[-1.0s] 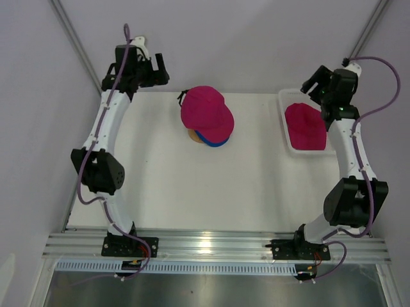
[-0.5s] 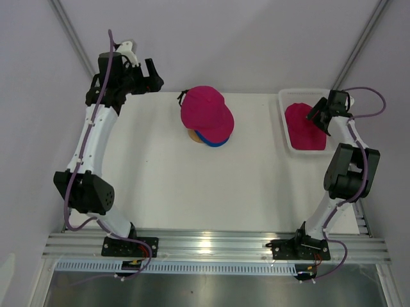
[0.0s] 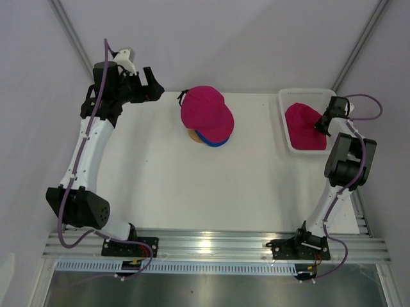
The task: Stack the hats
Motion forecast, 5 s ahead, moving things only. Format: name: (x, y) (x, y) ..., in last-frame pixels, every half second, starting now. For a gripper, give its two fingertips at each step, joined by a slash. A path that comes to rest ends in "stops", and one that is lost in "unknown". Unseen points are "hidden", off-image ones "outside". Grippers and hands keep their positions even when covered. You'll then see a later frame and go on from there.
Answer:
magenta baseball cap: (306, 127) (300, 109) (249, 80) (213, 87) (209, 96) (206, 102) (207, 102) (207, 102) (206, 104) (205, 107) (204, 111)
robot's left gripper: (142, 91)/(163, 89) (154, 87)/(174, 87) (170, 86)/(189, 89) (145, 86)/(165, 85) (140, 100)/(156, 94) (160, 99)/(171, 93) (167, 98)/(178, 92) (172, 101)/(181, 96) (176, 100)/(181, 98) stops
robot's right gripper: (319, 130)/(320, 130) (326, 90)/(326, 90) (269, 71)/(269, 71) (226, 73)/(226, 73) (217, 82)/(217, 82) (219, 94)/(228, 96) (240, 86)/(252, 90) (236, 98)/(244, 105) (231, 105)/(235, 110) (233, 109)/(233, 109) (232, 117)/(232, 117)

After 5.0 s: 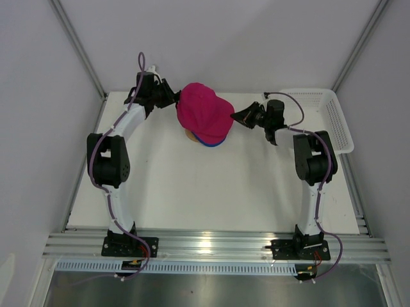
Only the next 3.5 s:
robot's left gripper: (175, 101)/(179, 99) (177, 98)/(182, 97) (177, 99)/(182, 97) (177, 103)/(181, 102) (176, 113)/(181, 112) (161, 99)/(178, 93) (138, 87)/(158, 82) (135, 122)/(156, 120)
robot's right gripper: (232, 117)/(232, 117) (229, 124)/(229, 124) (233, 143)/(233, 143) (237, 120)/(247, 123) (243, 116)/(260, 120) (266, 112)/(286, 117) (262, 127)/(280, 133) (268, 123)/(287, 128)

